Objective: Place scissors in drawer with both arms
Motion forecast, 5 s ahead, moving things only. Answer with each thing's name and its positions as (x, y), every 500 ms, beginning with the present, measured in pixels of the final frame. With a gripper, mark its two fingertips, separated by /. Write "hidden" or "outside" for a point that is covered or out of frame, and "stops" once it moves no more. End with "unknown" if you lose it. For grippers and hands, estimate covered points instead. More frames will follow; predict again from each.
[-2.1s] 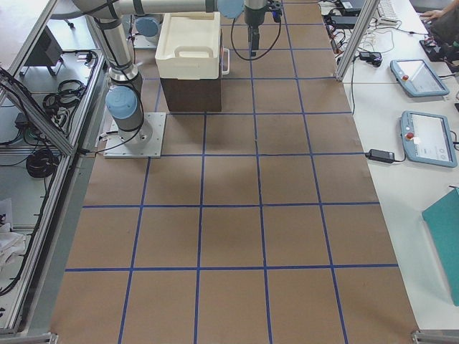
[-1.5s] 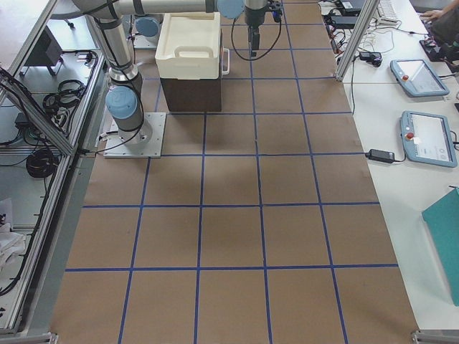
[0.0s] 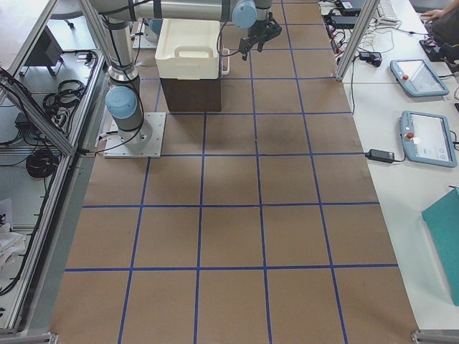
robot's left gripper: outside outside outside (247, 6)/(234, 4) (245, 9)/(232, 8) (246, 11)/(233, 10) (246, 13)/(233, 12) (246, 14)/(234, 13) (244, 15)/(238, 15) stops
robot's right gripper: (259, 53)/(245, 60) (258, 55)/(242, 58) (256, 58)/(239, 58) (251, 60)/(235, 58) (246, 61)/(230, 58) (245, 63)/(229, 59) (243, 65)/(227, 60) (242, 66)/(226, 61) stops

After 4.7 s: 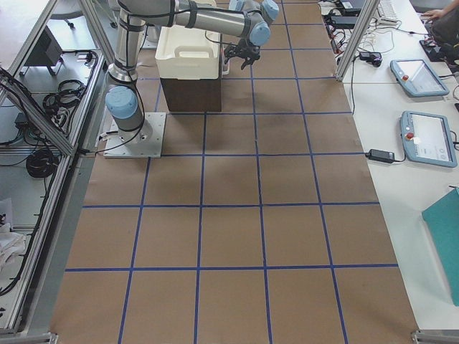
wooden drawer with white handle: (204, 65) (204, 65) (206, 65) (211, 65) (215, 65) (219, 65) (223, 66) (227, 66) (232, 66) (235, 67) (238, 67)
robot's left gripper: (244, 13)/(239, 12) (245, 13)/(239, 13) (249, 13)/(238, 12) (249, 12)/(238, 12) (247, 14)/(239, 13) (245, 14)/(241, 14) (247, 12)/(242, 11) (255, 2)/(250, 2) outside outside outside
robot's right gripper: (241, 69)/(225, 64) (241, 69)/(226, 64) (244, 69)/(229, 65) (249, 68)/(233, 65) (253, 67)/(237, 65) (258, 66)/(242, 65) (263, 65)/(247, 65) (267, 67)/(252, 67) (272, 67)/(256, 67) (274, 67)/(258, 68) (277, 67)/(261, 68)

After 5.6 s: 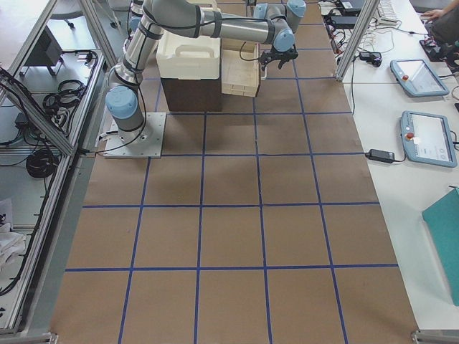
orange-handled scissors: (247, 6) hidden hidden hidden (242, 49) (239, 52) (235, 55) (235, 56) (235, 60) stops
robot's left gripper: (255, 6)/(249, 6) (254, 7)/(249, 7) (253, 11)/(247, 11) (249, 25)/(243, 25) (250, 42)/(244, 42) (241, 52)/(235, 52) (238, 56)/(232, 55) (237, 56)/(231, 55) (237, 57)/(231, 56) (239, 57)/(228, 56) (244, 52)/(226, 51)
robot's right gripper: (278, 69)/(263, 70) (279, 65)/(264, 67) (280, 62)/(265, 66) (286, 54)/(277, 65) (278, 54)/(279, 67) (273, 50)/(274, 64) (271, 49)/(272, 64) (269, 50)/(270, 65) stops

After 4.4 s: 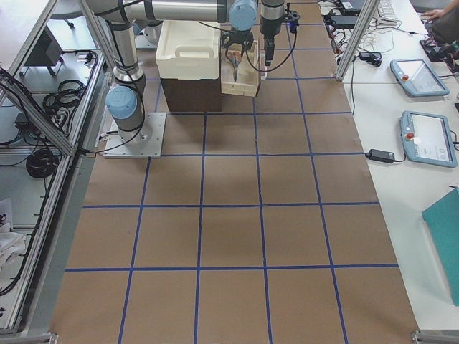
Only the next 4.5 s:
robot's left gripper: (238, 57)/(229, 56) (243, 53)/(225, 52) (262, 29)/(243, 32) outside outside outside outside stops
robot's right gripper: (267, 51)/(268, 65) (267, 51)/(267, 66) (267, 51)/(267, 65) (266, 50)/(267, 65) (265, 49)/(266, 64) (263, 51)/(264, 65) (262, 52)/(262, 66) (257, 50)/(257, 63) stops

